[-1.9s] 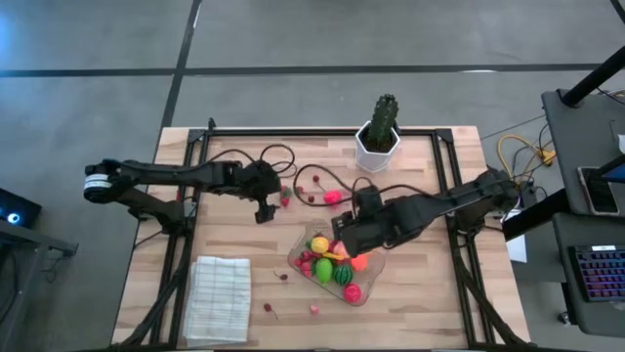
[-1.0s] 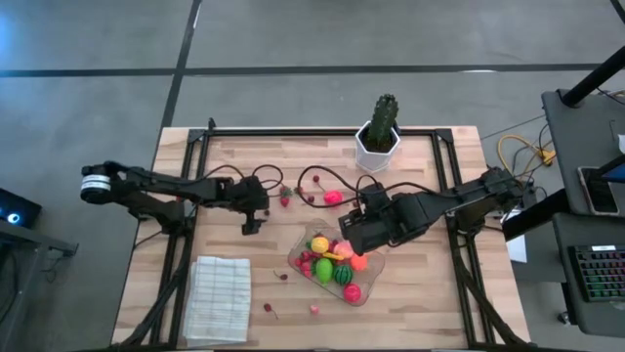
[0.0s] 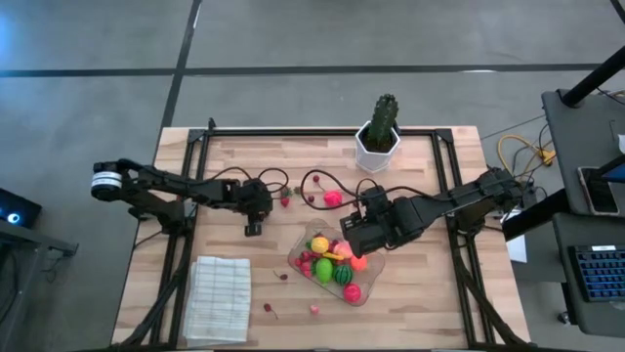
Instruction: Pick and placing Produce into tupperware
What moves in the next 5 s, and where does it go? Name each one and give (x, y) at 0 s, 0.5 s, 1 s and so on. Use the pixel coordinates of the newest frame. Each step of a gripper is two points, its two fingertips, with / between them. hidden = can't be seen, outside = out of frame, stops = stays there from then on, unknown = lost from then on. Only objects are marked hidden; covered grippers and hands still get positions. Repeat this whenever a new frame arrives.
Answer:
dark red cherry: (267, 212) (275, 210) (293, 226) (320, 248) (335, 242) stops
robot's left gripper: (267, 209)/(267, 214) (272, 208)/(272, 210) (289, 214)/(289, 216) (320, 262)/(320, 265) (322, 252)/(327, 262) (290, 224)/(296, 240) (267, 212)/(274, 226) (259, 210)/(266, 224) stops
robot's right gripper: (356, 214)/(370, 210) (355, 214)/(370, 210) (367, 214)/(381, 208) (391, 225)/(403, 218) (390, 224)/(403, 217) (379, 222)/(392, 218) (362, 201)/(374, 200) (352, 210)/(364, 209) (350, 206)/(366, 205) stops

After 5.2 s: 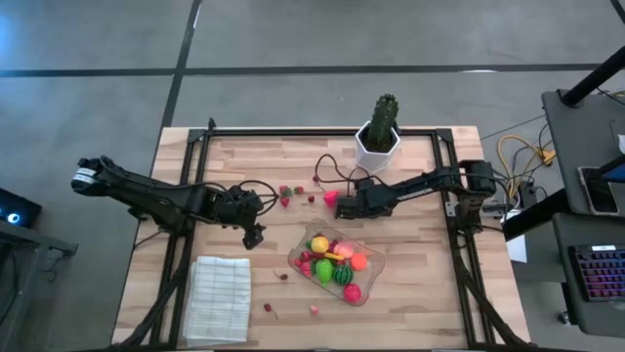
robot's left gripper: (258, 213)/(265, 227) (258, 213)/(265, 227) (258, 213)/(265, 227) (259, 213)/(266, 227) (259, 231)/(265, 245) (262, 273)/(260, 290) (270, 296)/(264, 314) (272, 298)/(265, 316) (274, 302)/(268, 318) (268, 305)/(266, 312) (269, 305)/(267, 312)
robot's right gripper: (352, 203)/(364, 204) (354, 204)/(362, 204) (351, 203)/(356, 203) (353, 236)/(357, 233) (365, 277)/(374, 268) (370, 263)/(383, 251) (377, 262)/(389, 247) (382, 262)/(394, 248) (385, 263)/(397, 248) stops

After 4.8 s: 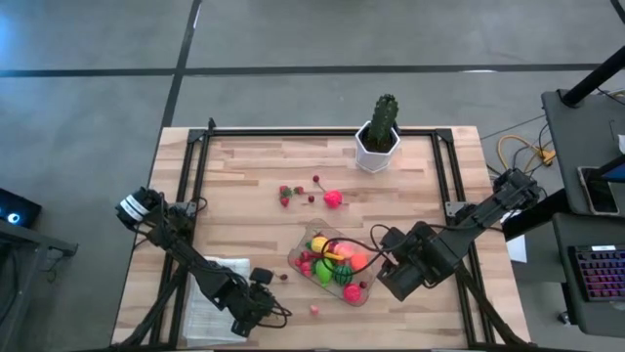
red cherry with stem: hidden hidden hidden (294, 256) (309, 249) stops
robot's left gripper: (269, 305)/(266, 311) (269, 306)/(268, 310) (269, 298)/(269, 301) (292, 254)/(292, 257) (305, 237)/(308, 247) (283, 255)/(283, 271) (280, 274)/(280, 288) (282, 270)/(282, 284) stops

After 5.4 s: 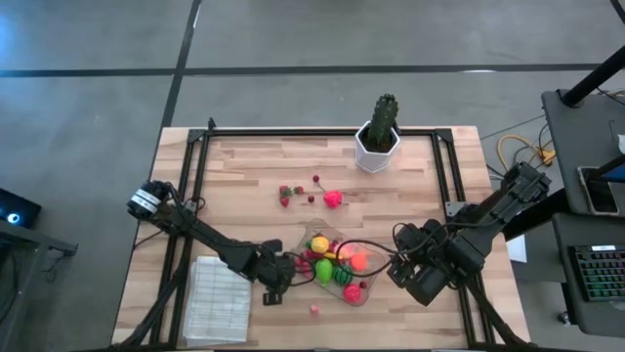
dark cherry with stem: hidden (283, 277) (283, 277) (283, 277) hidden hidden hidden hidden (300, 253) (306, 256) (312, 259)
robot's left gripper: (286, 273)/(286, 279) (276, 269)/(276, 269) (278, 264)/(279, 272) (281, 267)/(282, 283) (283, 270)/(284, 282) (285, 271)/(286, 283) (286, 275)/(286, 279) (282, 274)/(282, 275) (291, 262)/(291, 264) (308, 242)/(311, 253) (292, 233)/(297, 249)
robot's right gripper: (391, 255)/(403, 241) (390, 256)/(403, 241) (389, 257)/(402, 243) (390, 256)/(402, 243) (390, 256)/(402, 243) (390, 256)/(402, 243) (390, 256)/(402, 242) (390, 256)/(402, 242) (391, 256)/(402, 241) (392, 259)/(403, 244) (385, 288)/(396, 275)

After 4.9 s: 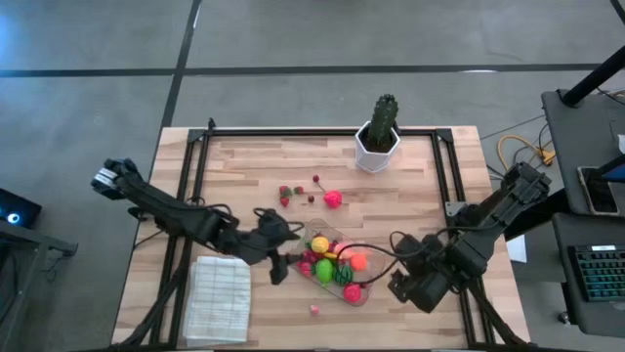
robot's left gripper: (302, 239)/(306, 255) (269, 223)/(273, 240) (258, 232)/(258, 249) (247, 231)/(246, 248) (243, 227)/(243, 244) (257, 248)/(254, 265) (282, 283)/(280, 299) (314, 305)/(314, 321) (312, 299)/(312, 316) (308, 308)/(307, 325) (318, 309)/(317, 326)
robot's right gripper: (393, 275)/(404, 261) (367, 330)/(379, 322) (329, 339)/(344, 338) (315, 318)/(330, 319) (310, 318)/(325, 319) (316, 303)/(330, 300) (344, 263)/(358, 254) (353, 279)/(364, 264) (357, 280)/(366, 263) (359, 283)/(368, 264) (360, 285)/(369, 266)

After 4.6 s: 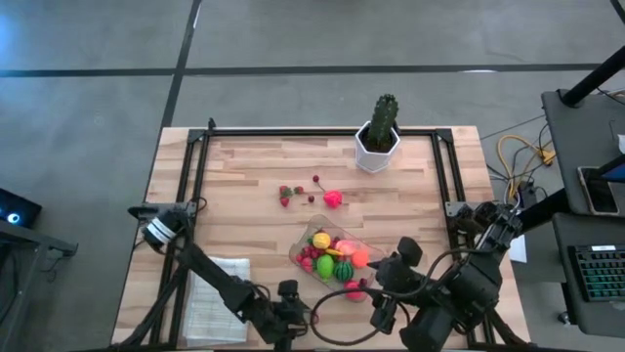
small pink fruit: (315, 313) (321, 312) (322, 312) (322, 312) (322, 312) (322, 312) (322, 312) (321, 309) (329, 284) (341, 254) (340, 255)
robot's left gripper: (309, 310)/(308, 328) (317, 308)/(317, 325) (321, 299)/(322, 316) (321, 302)/(322, 319) (323, 302)/(324, 318) (323, 303)/(324, 317) (323, 308)/(324, 315) (324, 309)/(324, 313) (327, 273)/(327, 277) (335, 245)/(338, 256) (322, 239)/(328, 256)
robot's right gripper: (360, 283)/(368, 264) (360, 285)/(369, 266) (360, 285)/(368, 266) (360, 285)/(368, 266) (360, 285)/(368, 266) (360, 285)/(368, 266) (360, 285)/(368, 266) (360, 285)/(368, 266) (360, 283)/(368, 264) (366, 273)/(374, 255) (366, 262)/(374, 243)

